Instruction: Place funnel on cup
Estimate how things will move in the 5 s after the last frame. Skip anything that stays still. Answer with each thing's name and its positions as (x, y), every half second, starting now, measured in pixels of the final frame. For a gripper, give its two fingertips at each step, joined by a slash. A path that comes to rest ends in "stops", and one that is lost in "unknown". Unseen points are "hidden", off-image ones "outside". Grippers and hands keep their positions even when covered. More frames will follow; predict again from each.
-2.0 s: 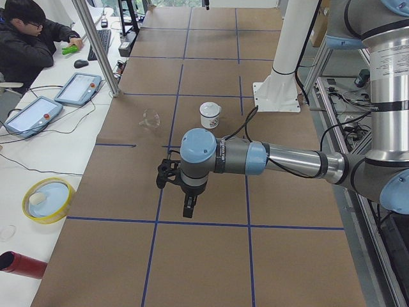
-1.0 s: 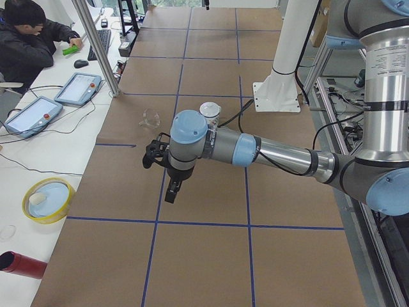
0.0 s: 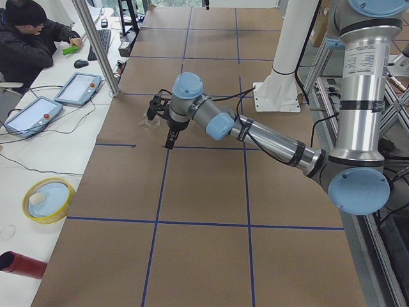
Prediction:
white round lid: hidden hidden (210, 109) (210, 109) (210, 109) (210, 109) (210, 107) (210, 104) (209, 102) (213, 107) (219, 118)
robot's left gripper: (168, 149)/(175, 130) (195, 123)/(194, 107) (202, 108)/(199, 96) (209, 108)/(206, 98) (210, 109)/(207, 99) (210, 109)/(208, 102) (210, 109)/(208, 103) (211, 108)/(210, 103) (211, 103)/(210, 99) (216, 103)/(216, 99) (220, 121)/(220, 116)

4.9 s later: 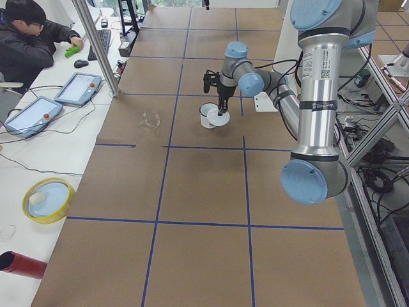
white round lid: (219, 117) (219, 125) (220, 132) (221, 139) stops
clear funnel: (150, 119) (150, 119) (150, 119) (150, 119) (150, 119) (150, 119) (150, 119) (150, 119) (150, 118) (151, 109) (152, 100)
robot's left gripper: (220, 119)/(220, 114) (223, 134)/(222, 129) (223, 138)/(222, 133) (223, 138)/(222, 132) (218, 133)/(216, 119) (201, 113)/(193, 98) (176, 106)/(164, 94) (158, 114)/(146, 103) (151, 117)/(139, 107) (147, 116)/(140, 110) (142, 102)/(142, 102)

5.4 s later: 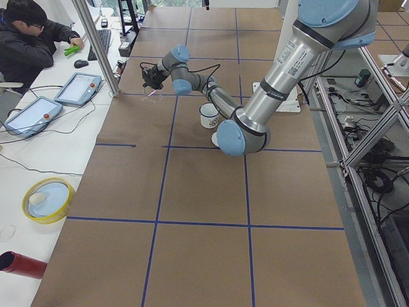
clear funnel: (152, 94) (178, 88) (201, 85) (208, 94) (209, 102) (210, 105) (210, 107) stops
robot's left gripper: (148, 82)/(147, 82) (171, 71)/(170, 70) (197, 82)/(197, 81) (204, 89)/(203, 88) (205, 98)/(205, 97) (206, 102)/(206, 102) (207, 103)/(207, 103) (207, 104)/(207, 103) (209, 105)/(204, 97) (203, 108)/(202, 95) (184, 145)/(190, 130)

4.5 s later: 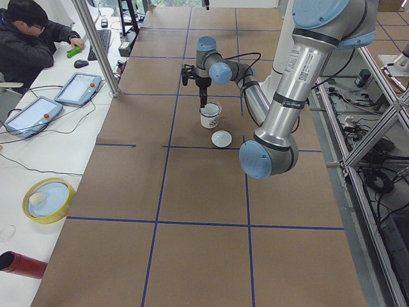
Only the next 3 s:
robot's left gripper: (203, 108)/(202, 95) (184, 144)/(190, 130) (187, 204)/(194, 184) (194, 230)/(198, 205) (195, 232)/(198, 207) (196, 228)/(199, 204) (196, 225)/(199, 201)

